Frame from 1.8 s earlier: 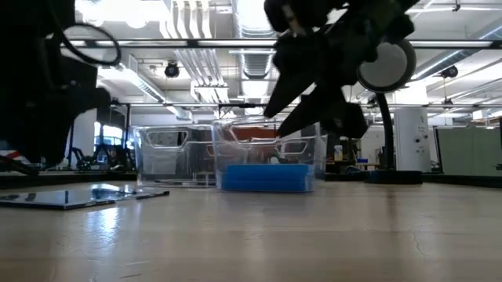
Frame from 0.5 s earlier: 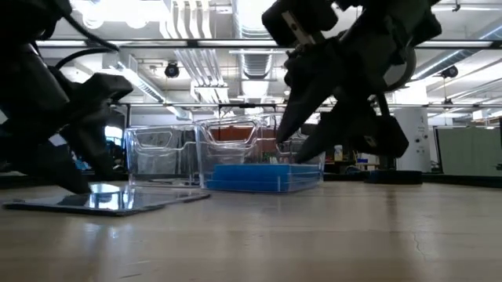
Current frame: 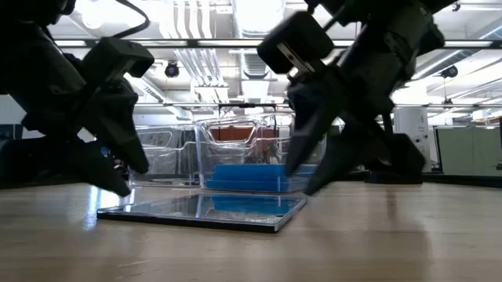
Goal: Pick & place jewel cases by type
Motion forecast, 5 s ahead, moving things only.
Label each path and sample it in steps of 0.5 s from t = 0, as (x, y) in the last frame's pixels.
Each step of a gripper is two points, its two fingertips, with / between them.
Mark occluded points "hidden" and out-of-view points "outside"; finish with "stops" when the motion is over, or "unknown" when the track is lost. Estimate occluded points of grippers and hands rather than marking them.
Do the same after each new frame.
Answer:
clear jewel case with black back: (208, 211) (208, 211) (192, 208) (199, 178) (253, 179) (251, 211) (245, 219) (244, 219) (244, 219) (224, 204) (234, 213)
robot's left gripper: (127, 179)/(145, 160) (124, 198)/(140, 180) (120, 208)/(134, 192) (117, 210)/(128, 195) (116, 212)/(128, 197) (116, 213)/(128, 198) (136, 200)/(150, 183) (166, 197)/(180, 184) (162, 209)/(175, 196) (121, 222)/(133, 206) (116, 219)/(128, 201)
robot's right gripper: (288, 178)/(305, 193) (298, 208)/(325, 226) (256, 172)/(279, 191) (219, 109)/(237, 133) (267, 136)/(285, 157) (303, 86)/(313, 109) (340, 132)/(354, 151) (354, 152)/(387, 180) (333, 198)/(370, 224) (276, 155)/(304, 180) (305, 151)/(330, 171)

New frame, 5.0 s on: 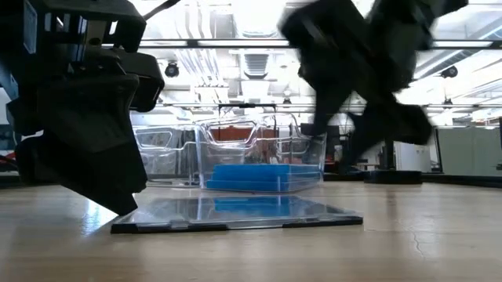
clear jewel case with black back: (234, 213) (243, 213) (273, 214) (273, 214) (273, 214) (269, 219) (250, 215) (254, 206) (243, 192) (250, 209) (243, 209)
robot's left gripper: (116, 219)/(128, 201) (153, 200)/(168, 182) (167, 173)/(177, 146) (187, 169)/(200, 158) (189, 191)/(202, 176) (187, 170)/(198, 139) (177, 183)/(186, 158) (182, 193)/(190, 164) (180, 197)/(187, 170) (179, 179)/(185, 149) (136, 187)/(140, 167)
robot's right gripper: (305, 151)/(330, 171) (323, 165)/(350, 189) (331, 187)/(354, 198) (387, 180)/(412, 200) (377, 187)/(410, 211) (329, 190)/(359, 211) (327, 191)/(360, 214) (299, 173)/(330, 199) (262, 99)/(286, 136) (329, 180)/(356, 199) (299, 177)/(326, 196)

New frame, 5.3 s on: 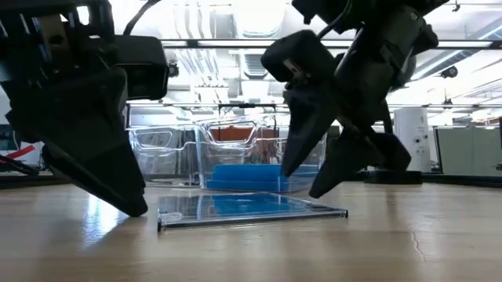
clear jewel case with black back: (243, 209) (259, 207) (248, 181) (226, 144) (226, 141) (218, 138) (209, 142) (200, 149) (191, 155) (185, 166) (180, 178)
robot's left gripper: (143, 201)/(145, 184) (183, 201)/(191, 185) (165, 211)/(170, 196) (172, 206)/(178, 190) (174, 205)/(180, 188) (117, 211)/(117, 189) (17, 165)/(26, 118) (10, 108)/(12, 67) outside outside outside
robot's right gripper: (285, 178)/(310, 197) (293, 202)/(320, 220) (263, 92)/(285, 127) (236, 75)/(257, 112) (217, 82)/(239, 117) (254, 126)/(255, 126) (212, 49)/(212, 50) (210, 134)/(213, 136) (221, 107)/(231, 108) (215, 76)/(223, 81) (231, 101)/(238, 110)

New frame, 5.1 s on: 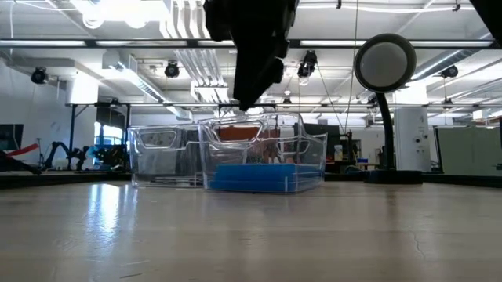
clear jewel case with black back: hidden hidden (11, 205) (13, 206) (20, 208) (43, 212) (78, 217) (95, 221) (112, 224) (125, 227) (126, 227)
clear plastic bin with blue cases: (263, 154) (264, 154) (264, 154) (264, 154) (264, 154) (282, 148) (312, 139) (309, 146) (305, 153) (302, 158) (302, 158)
stack of blue cases: (264, 177) (266, 177) (266, 177) (266, 177) (266, 177) (282, 166) (308, 149) (307, 158) (306, 168) (305, 175) (305, 175)
robot's left gripper: outside outside (126, 155)/(139, 135) outside outside outside outside/(12, 185) outside/(7, 187) outside/(12, 195) (6, 211)/(24, 191) outside/(2, 204)
robot's right gripper: (237, 100)/(242, 110) (257, 122)/(264, 132) (244, 48)/(254, 65) (255, 82)/(265, 95) (249, 76)/(259, 93) (181, 117)/(211, 146) (216, 74)/(240, 100) (303, 101)/(319, 109) (295, 125)/(309, 124) (293, 103)/(305, 105) (289, 80)/(310, 110)

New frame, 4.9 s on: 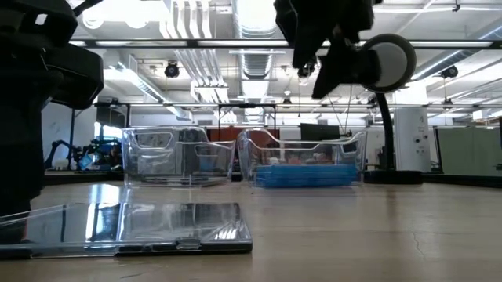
clear jewel case with black back: (125, 227) (129, 227) (154, 231) (166, 223) (158, 200) (179, 161) (174, 161) (182, 76) (197, 31) (197, 44) (182, 90)
robot's left gripper: (12, 217)/(29, 199) outside outside outside outside outside (27, 269)/(23, 238) (70, 104)/(88, 77) (131, 41)/(135, 17) (136, 40)/(141, 20) (132, 66)/(143, 47)
robot's right gripper: (297, 69)/(314, 95) (299, 144)/(330, 178) (294, 179)/(329, 211) (280, 186)/(317, 225) (255, 94)/(283, 144) (225, 40)/(255, 103) (236, 102)/(242, 113) (220, 53)/(220, 53) (235, 15)/(235, 15) (236, 24)/(236, 24) (215, 80)/(215, 80)

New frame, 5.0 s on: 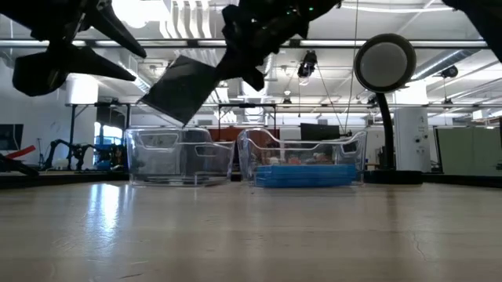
clear jewel case with black back: (179, 180) (180, 180) (193, 181) stops
clear jewel case with black back: (182, 90) (191, 119) (202, 130) (200, 141) (193, 179) stops
clear plastic bin: (180, 157) (182, 157) (194, 156) stops
robot's left gripper: (132, 66)/(143, 47) (133, 62)/(143, 42) (133, 63)/(143, 43) (133, 63)/(143, 43) (133, 62)/(143, 42) (166, 32)/(173, 10) (187, 27)/(188, 7) (150, 34)/(149, 14) (137, 40)/(131, 19) (126, 44)/(118, 24) (124, 41)/(116, 21)
robot's right gripper: (215, 80)/(215, 80) (213, 96)/(213, 96) (234, 107)/(234, 107) (227, 106)/(227, 107) (220, 79)/(228, 79) (256, 2)/(261, 20) (347, 11)/(353, 28) (379, 8)/(374, 33) (396, 28)/(386, 54) (399, 60)/(392, 85) (398, 69)/(388, 90)

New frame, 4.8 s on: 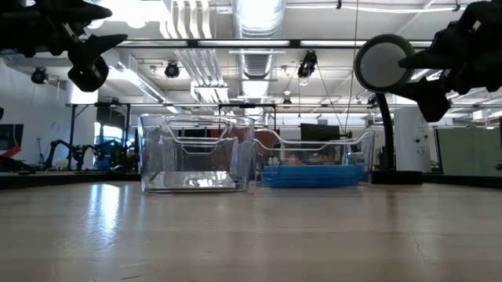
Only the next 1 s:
robot's left gripper: (124, 41)/(115, 21) (124, 42)/(116, 21) (119, 85)/(111, 67)
robot's right gripper: (397, 68)/(389, 92) (398, 70)/(388, 90) (400, 59)/(388, 80)

